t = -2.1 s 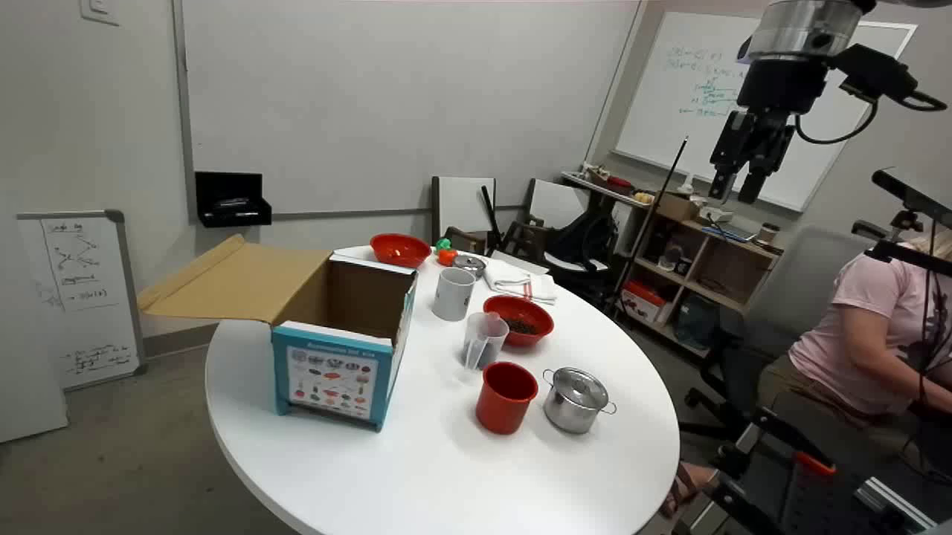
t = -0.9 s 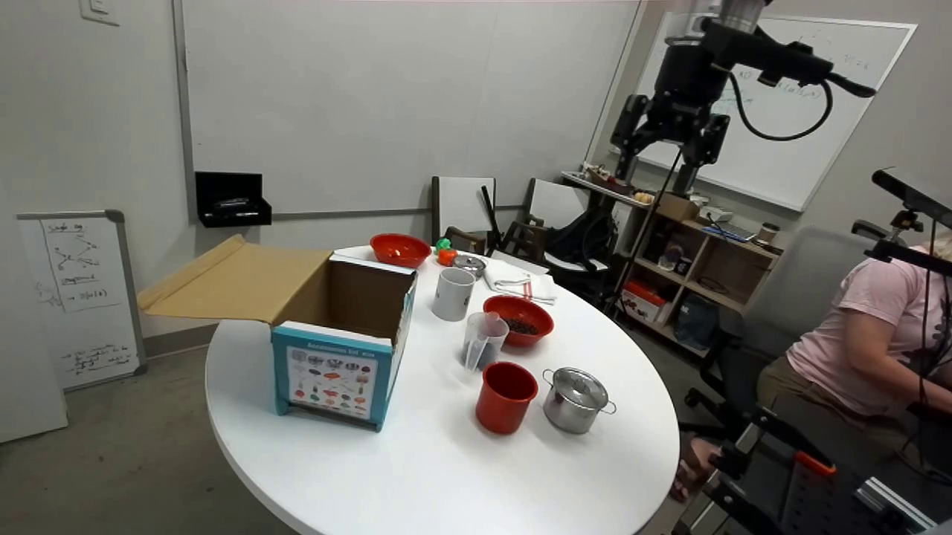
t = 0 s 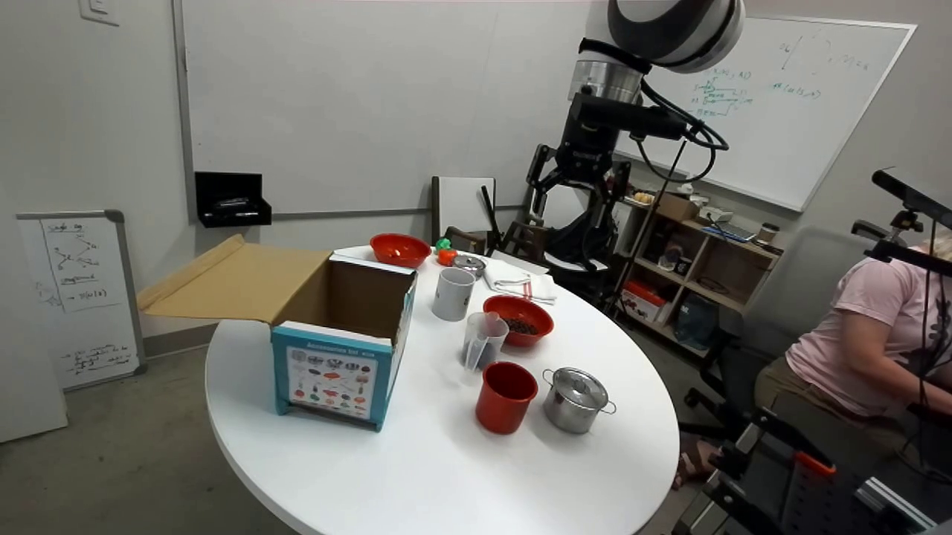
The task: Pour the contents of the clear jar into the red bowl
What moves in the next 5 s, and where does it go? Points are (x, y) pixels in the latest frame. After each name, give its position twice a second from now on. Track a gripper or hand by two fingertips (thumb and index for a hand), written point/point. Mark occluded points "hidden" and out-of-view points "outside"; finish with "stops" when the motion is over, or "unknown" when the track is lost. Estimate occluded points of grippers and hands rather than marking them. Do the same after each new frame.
clear plastic measuring jug: (483, 340) (483, 340) (483, 340) (483, 340) (483, 340) (483, 340) (483, 340) (484, 340) (485, 339) (487, 335) (501, 315)
gripper: (591, 225)/(539, 217) (577, 258)/(524, 252) (555, 280)/(504, 277) (520, 299)/(471, 296) (501, 318)/(453, 311) (502, 330)/(455, 322) (505, 339)/(458, 332) (500, 349)/(466, 344) (489, 349)/(475, 347) (490, 343)/(477, 340) (498, 306)/(484, 304)

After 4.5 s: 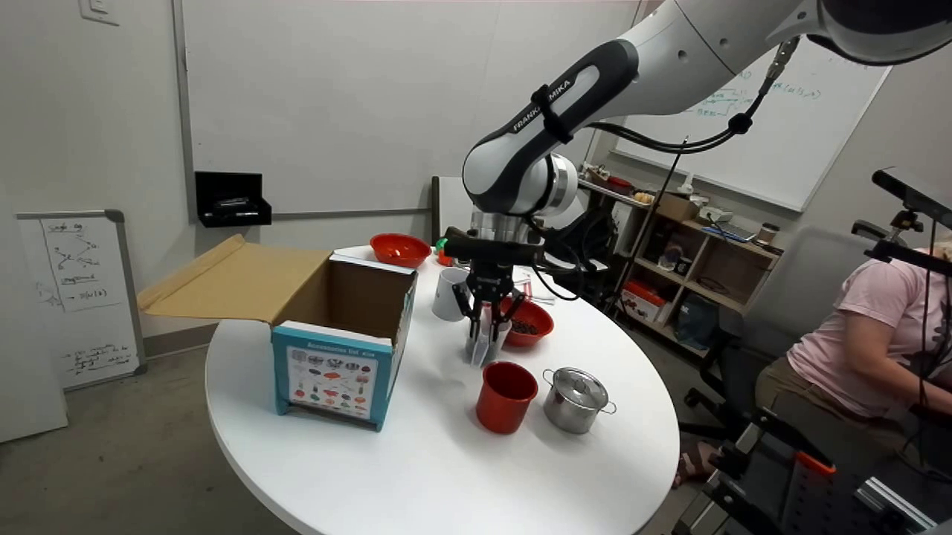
clear plastic measuring jug: (486, 336) (500, 317) (513, 298) (522, 283) (518, 284) (517, 284) (516, 282) (513, 269) (510, 256) (509, 247) (514, 239)
gripper: (491, 344)/(477, 342) (496, 309)/(482, 307) (536, 269)/(520, 268) (545, 267)/(529, 263) (534, 271)/(520, 266) (531, 272)/(518, 267) (525, 267)/(513, 263) (526, 247)/(515, 242) (530, 233)/(520, 228) (530, 225)/(520, 220) (543, 217)/(533, 213)

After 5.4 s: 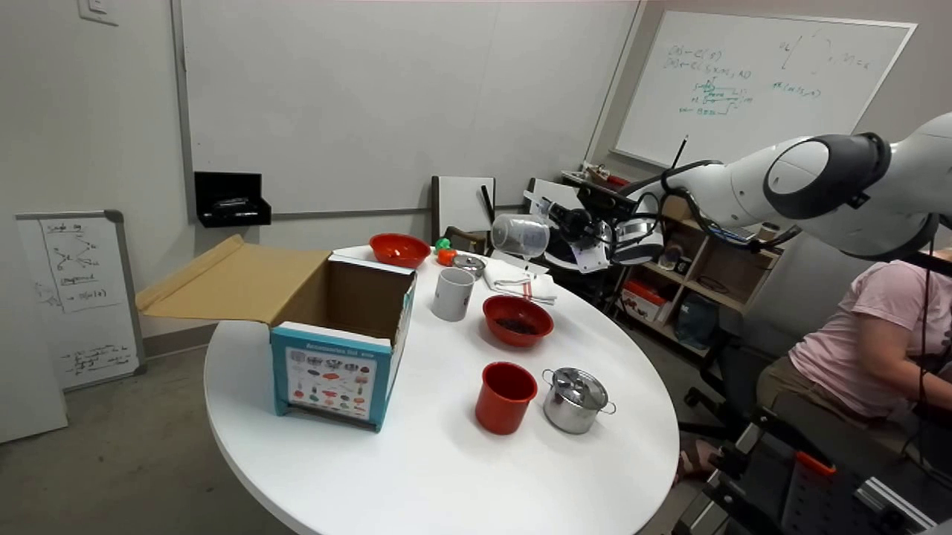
clear plastic measuring jug: (521, 235) (522, 213) (521, 205) (521, 205) (521, 203) (523, 201) (524, 201) (527, 197) (531, 191) (527, 209) (490, 208)
gripper: (549, 211)/(539, 207) (554, 193)/(545, 189) (553, 186)/(543, 181) (553, 188)/(544, 183) (554, 186)/(546, 181) (556, 183)/(547, 179) (558, 186)/(550, 182) (561, 182)/(553, 179) (565, 177)/(557, 174) (562, 195)/(553, 191) (521, 189)/(511, 185)

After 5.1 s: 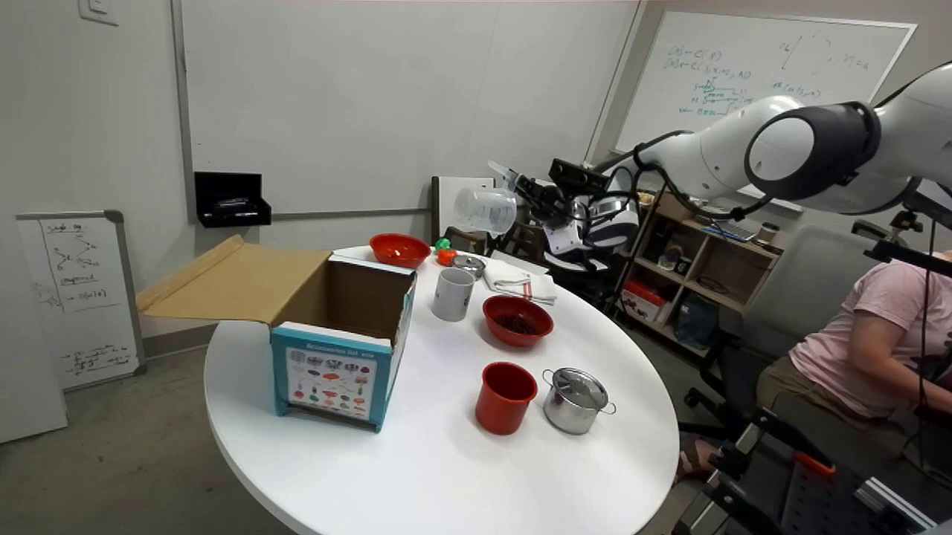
clear plastic measuring jug: (485, 208) (492, 201) (498, 193) (535, 223) (571, 252) (596, 276) (601, 289) (599, 304) (593, 322) (591, 341) (593, 350)
human hand on the left: outside outside outside outside outside outside outside (948, 337)/(950, 351) (928, 335)/(934, 350) (890, 331)/(899, 346) (870, 330)/(878, 345)
human hand on the right: outside outside outside outside outside outside outside outside (898, 334)/(873, 346) (874, 332)/(851, 346) (853, 328)/(830, 344)
gripper: (516, 183)/(506, 179) (505, 152)/(494, 147) (510, 168)/(500, 164) (535, 190)/(526, 186) (562, 239)/(554, 235) (595, 280)/(588, 276) (592, 288)/(585, 285) (585, 295)/(578, 292) (574, 310)/(568, 307) (575, 333)/(569, 330) (579, 334)/(562, 325)

